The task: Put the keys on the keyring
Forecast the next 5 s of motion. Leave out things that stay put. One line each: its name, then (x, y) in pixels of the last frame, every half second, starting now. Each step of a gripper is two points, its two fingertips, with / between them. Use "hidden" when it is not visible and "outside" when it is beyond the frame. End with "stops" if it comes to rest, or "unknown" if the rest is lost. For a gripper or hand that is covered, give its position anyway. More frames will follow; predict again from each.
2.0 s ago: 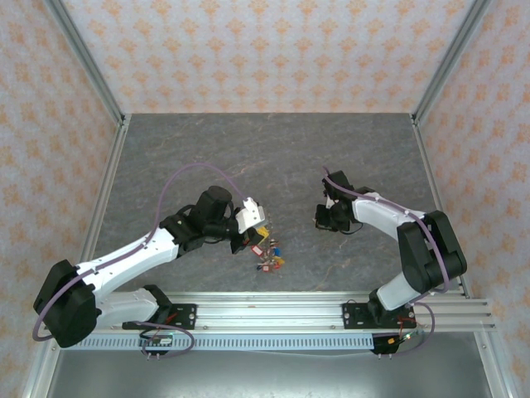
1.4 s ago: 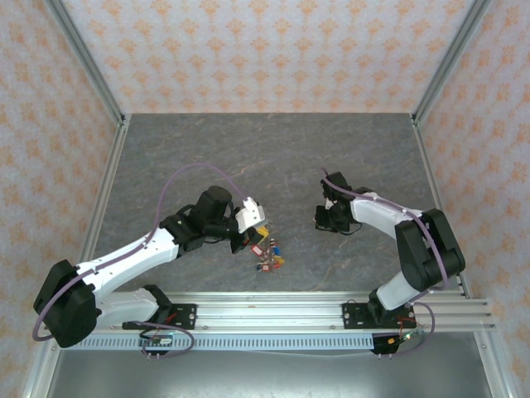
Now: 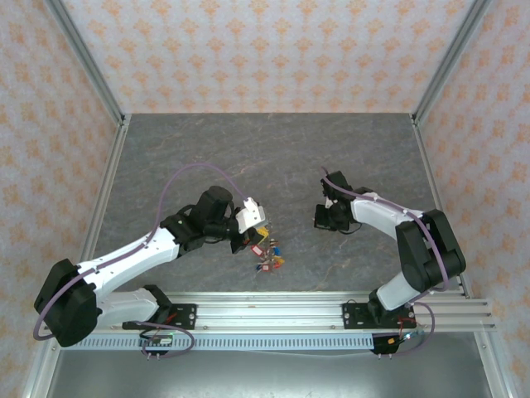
key with red tag: hidden hidden hidden (311, 225) (303, 220) (294, 231) (289, 235) (285, 237) (281, 239) (280, 235) (279, 235)
robot's right gripper: (321, 225)/(322, 225) (320, 225)/(323, 225) (320, 225)/(322, 225) (318, 217)/(318, 217) (310, 211)/(310, 211) (296, 225)/(296, 225) (286, 231)/(286, 231) (284, 230)/(284, 230) (281, 233)/(281, 233) (281, 228)/(281, 228) (279, 227)/(279, 227)

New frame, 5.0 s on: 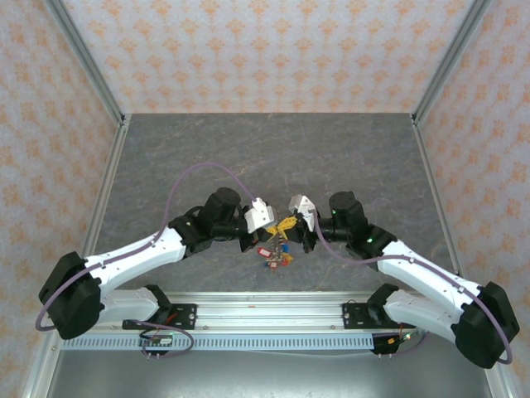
robot's right gripper: (279, 227)/(279, 227) (284, 223)/(284, 223) (286, 224)/(287, 222) (289, 226)/(291, 223) (288, 232)/(292, 224) (283, 232)/(285, 226) (285, 232)/(286, 231) (284, 235)/(286, 230) (283, 236)/(285, 230) (284, 235)/(284, 235) (285, 236)/(285, 236)

